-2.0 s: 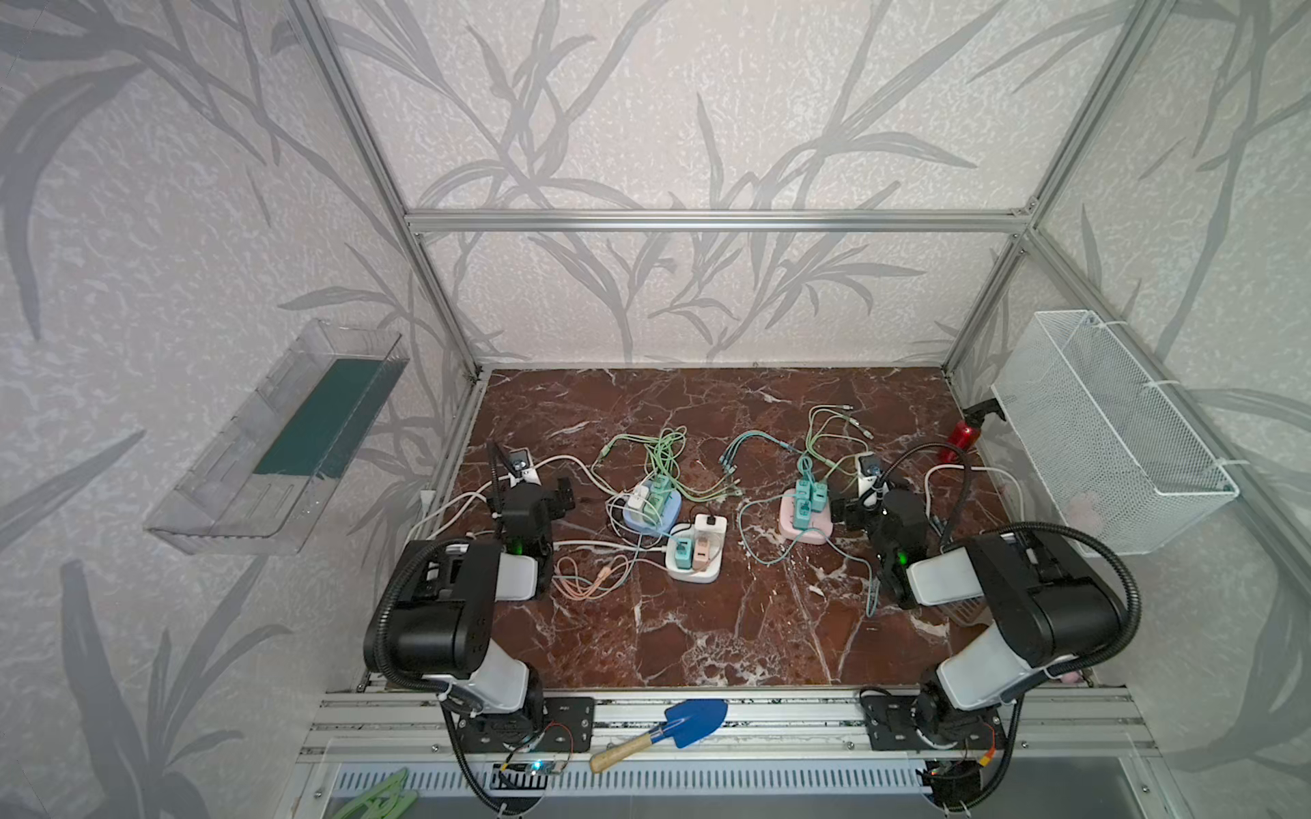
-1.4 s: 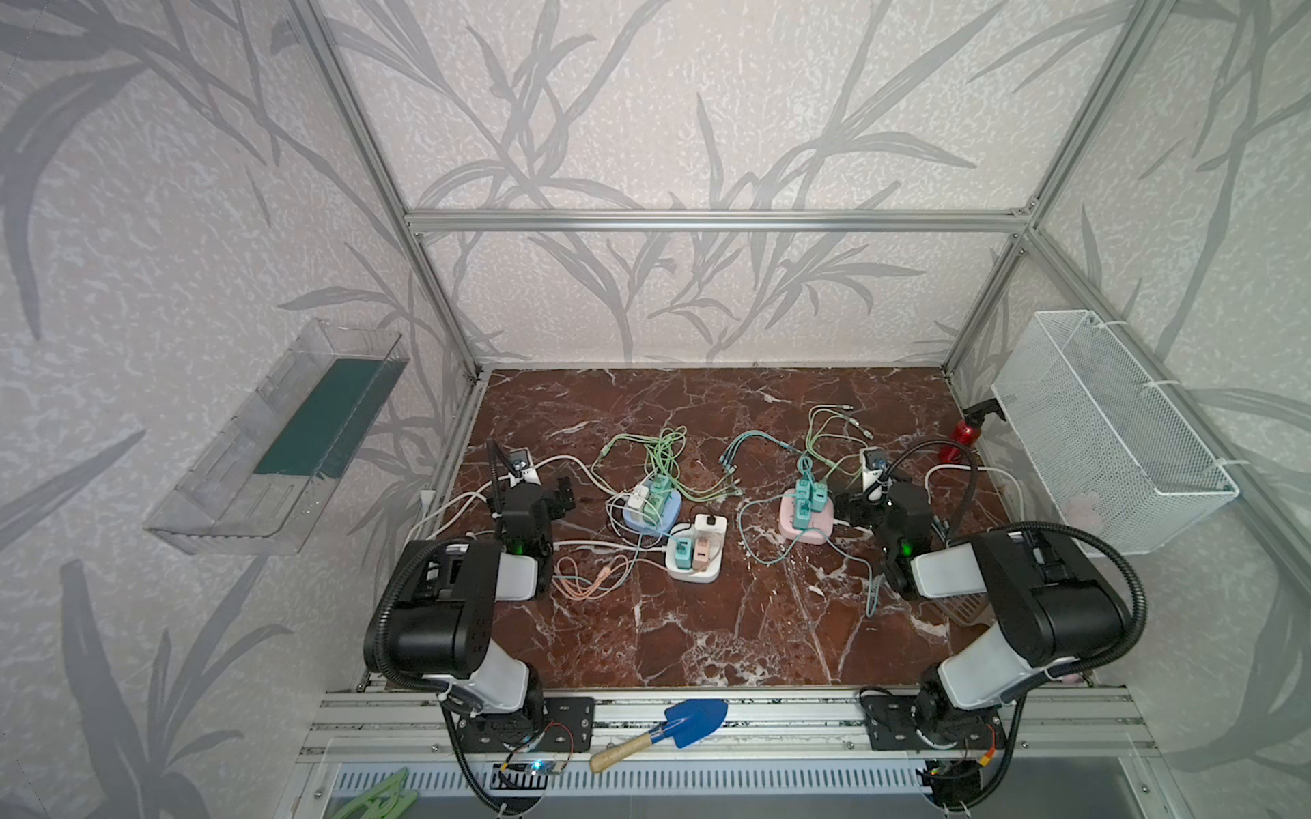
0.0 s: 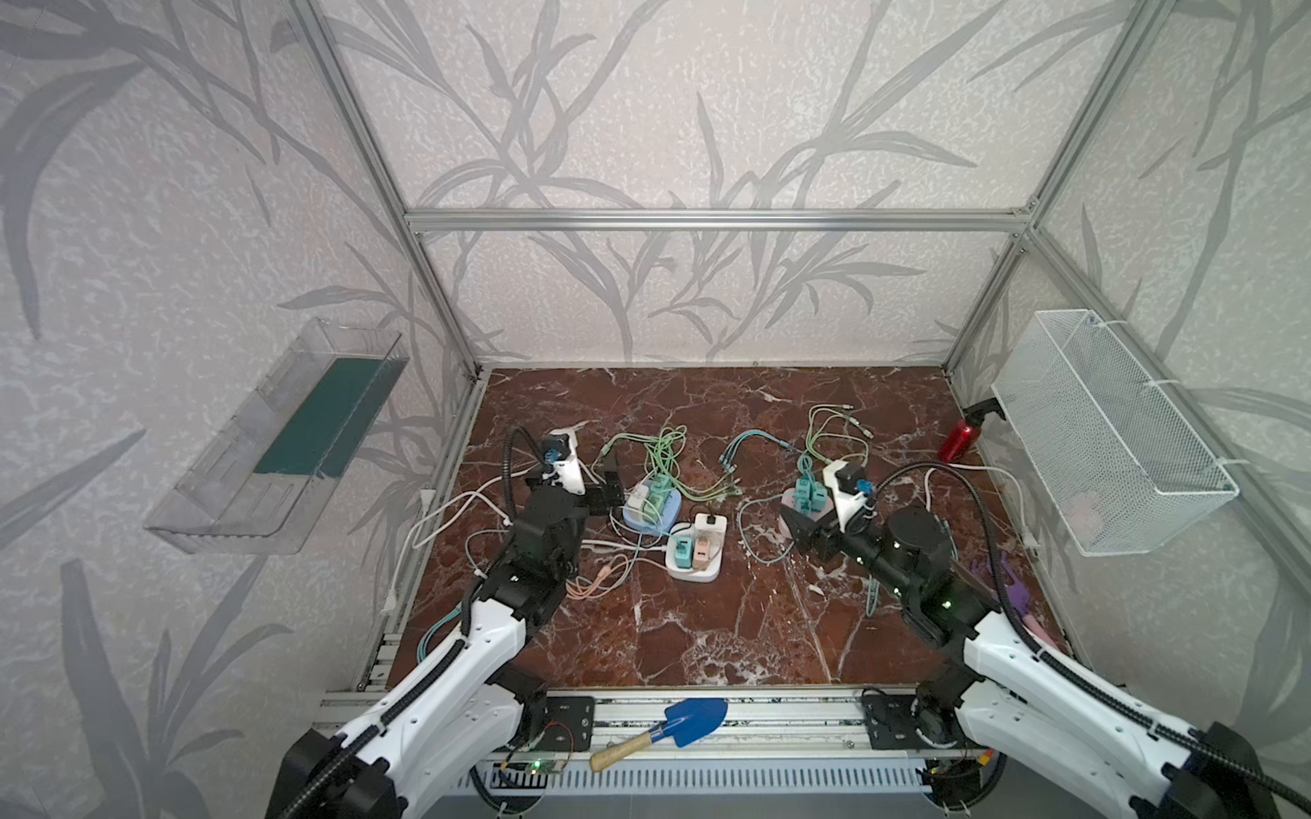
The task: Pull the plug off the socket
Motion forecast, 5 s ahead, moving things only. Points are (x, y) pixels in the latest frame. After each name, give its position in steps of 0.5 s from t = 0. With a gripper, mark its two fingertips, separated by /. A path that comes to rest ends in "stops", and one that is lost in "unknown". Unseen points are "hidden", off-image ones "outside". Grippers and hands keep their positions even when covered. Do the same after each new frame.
robot's left gripper: (559, 453)/(611, 452) (607, 490)/(652, 503) (639, 519)/(672, 534) (657, 545)/(683, 558) (673, 543)/(695, 552) (682, 541)/(697, 545) (683, 545)/(696, 546) (679, 551)/(698, 553) (685, 551)/(698, 552) (695, 540)/(706, 541) (695, 540)/(707, 541)
robot's right gripper: (782, 503)/(819, 477) (727, 578)/(751, 542) (718, 590)/(740, 558) (707, 583)/(730, 554) (711, 574)/(734, 550) (714, 570)/(737, 550) (715, 566)/(739, 547) stops

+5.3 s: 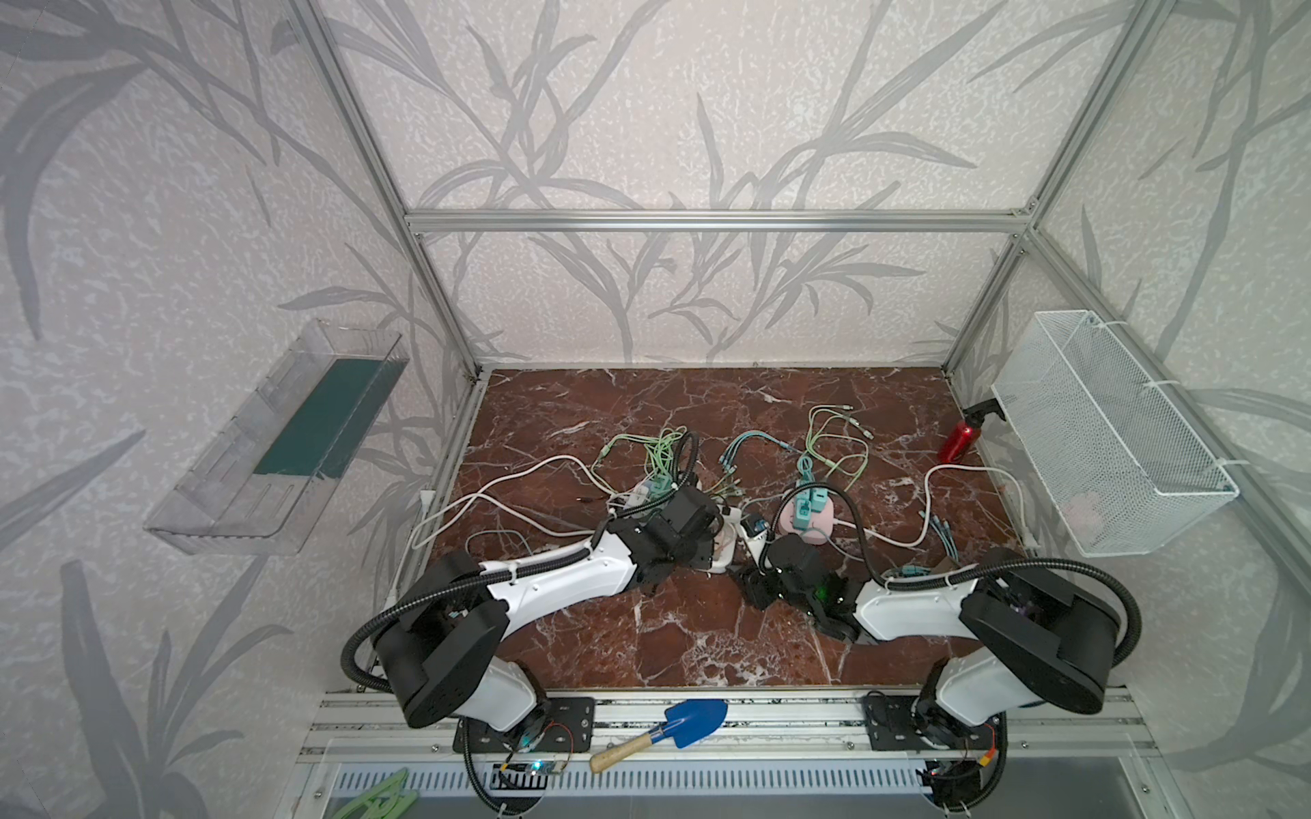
robot's right gripper: (729, 567)/(751, 551) (734, 551)/(756, 542) stops

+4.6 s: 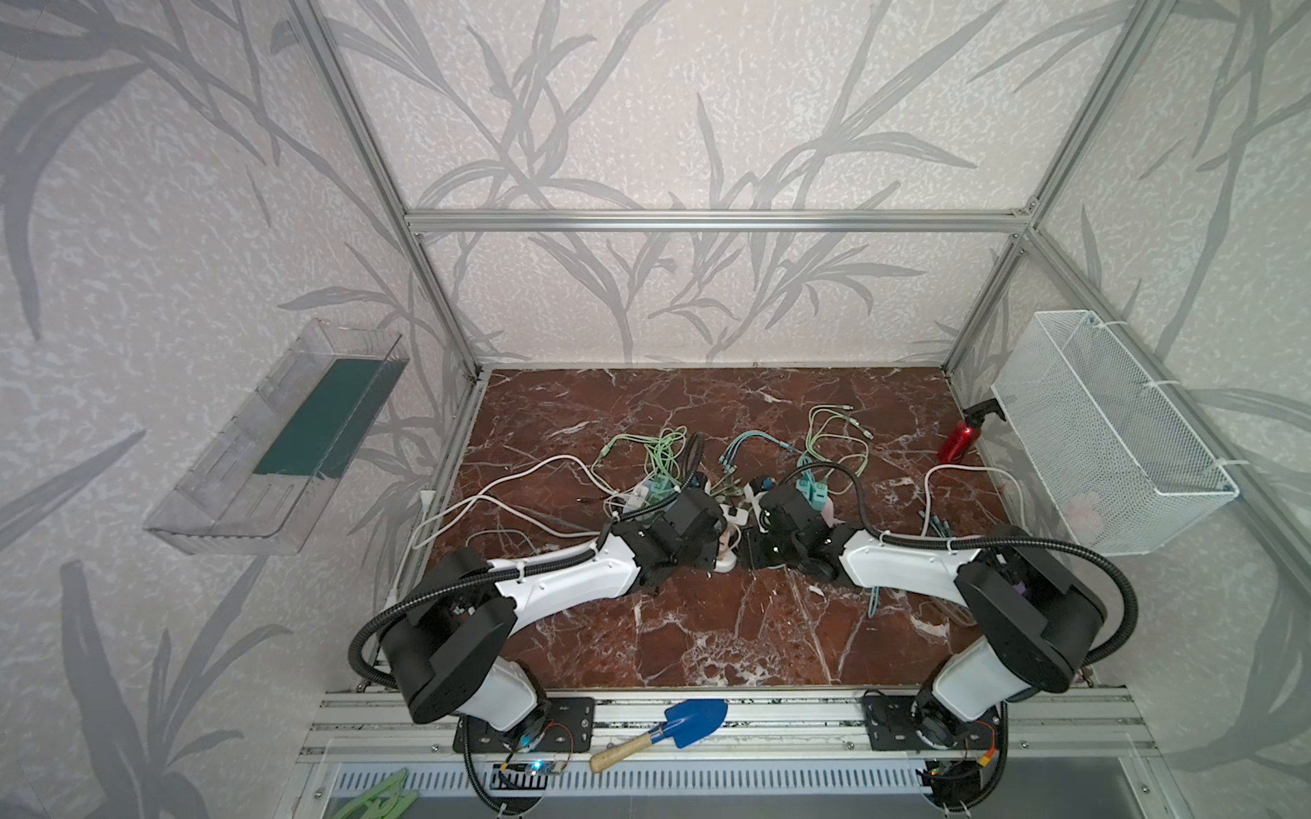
teal plug: hidden hidden hidden hidden hidden hidden (674, 545) (674, 559) (670, 584) (668, 591) (658, 595)
robot's left gripper: (704, 538)/(714, 540) (703, 538)/(714, 541) (698, 543)/(709, 544) (700, 542)/(711, 545) (695, 536)/(706, 537) (690, 532)/(700, 533) (666, 542)/(676, 542) (665, 558)/(674, 557) (663, 583)/(671, 581) (662, 585)/(675, 581) (631, 594)/(656, 587)
robot's right gripper: (729, 546)/(753, 541) (729, 548)/(758, 542) (726, 548)/(754, 539) (727, 548)/(754, 539) (722, 547)/(749, 538) (726, 551)/(754, 540) (739, 565)/(767, 552) stops

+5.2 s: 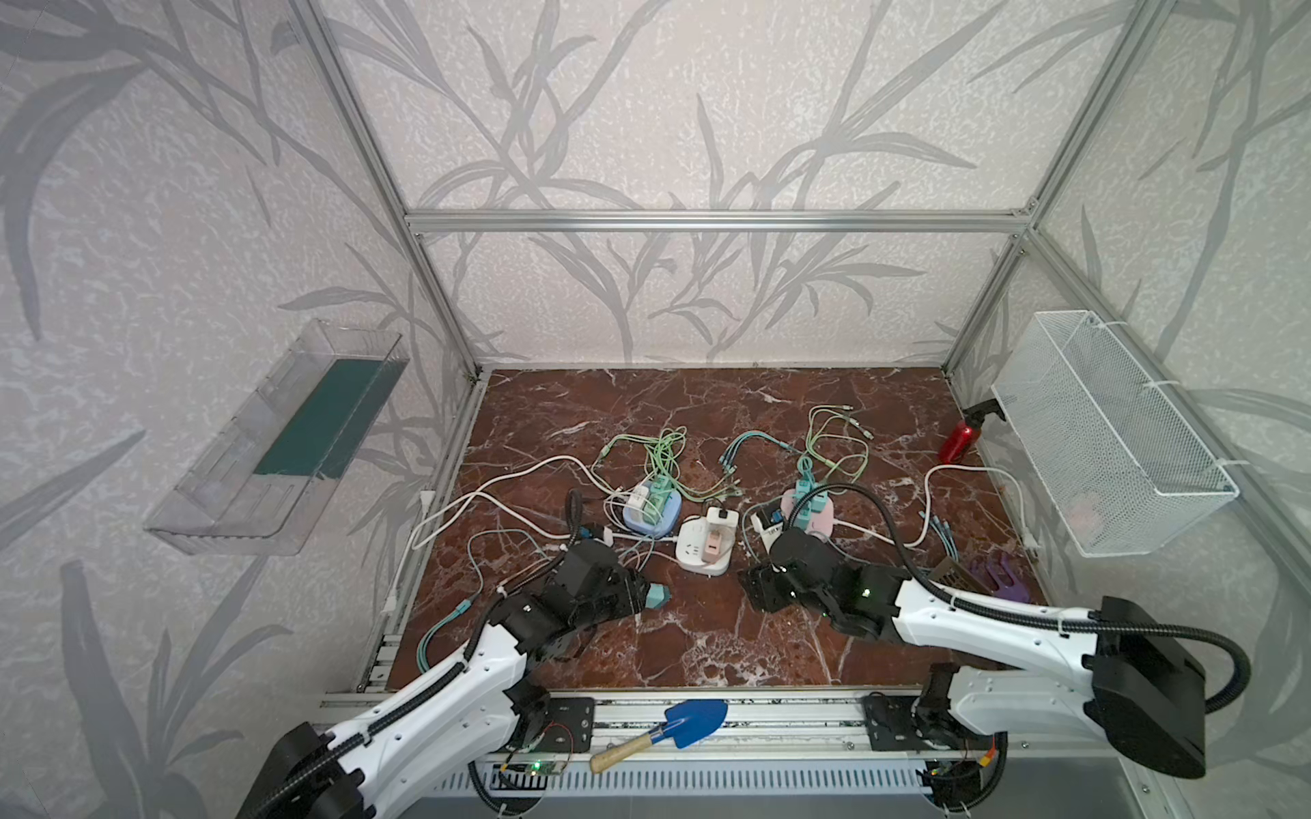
robot's left gripper: (624, 592)/(650, 585) (618, 595)/(647, 587) (592, 593)/(625, 585) (627, 555)/(653, 553) (656, 543)/(680, 542) (667, 542)/(686, 541) (675, 542)/(691, 541) stops
robot's right gripper: (739, 574)/(771, 559) (739, 575)/(771, 561) (739, 576)/(771, 561) (715, 576)/(750, 563) (699, 562)/(733, 551) (705, 553)/(728, 547) (706, 556)/(729, 549) (706, 548)/(729, 541) (704, 545)/(728, 538) (701, 541)/(719, 535) (716, 548)/(729, 543)

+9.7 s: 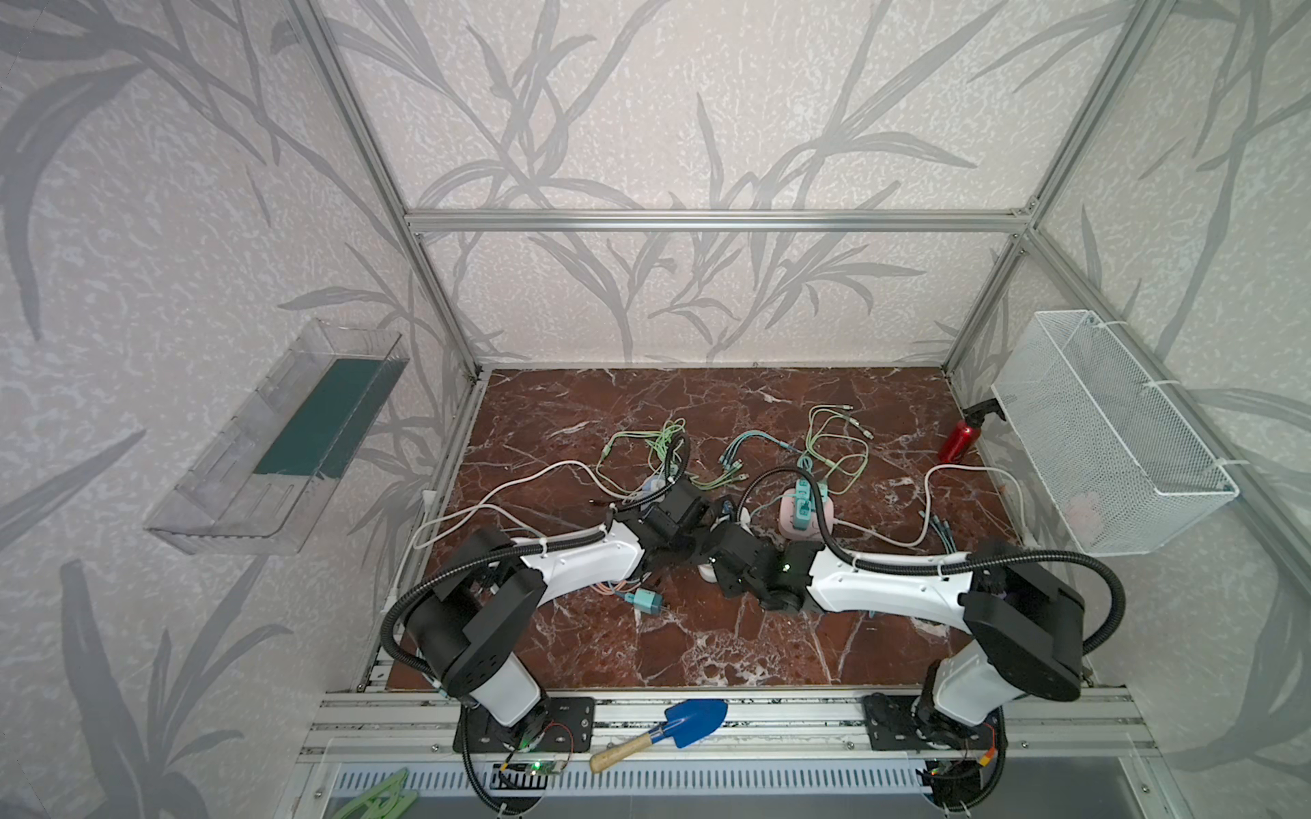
robot's right gripper: (721, 559)/(739, 552) (725, 558)/(737, 552) (726, 558)/(738, 553) (728, 557)/(740, 552) (729, 559)/(741, 554) (727, 559)/(739, 554) (730, 557)/(742, 553) (732, 555)/(745, 551) (732, 556)/(744, 551) (748, 570)/(760, 566) (746, 590)/(758, 588)

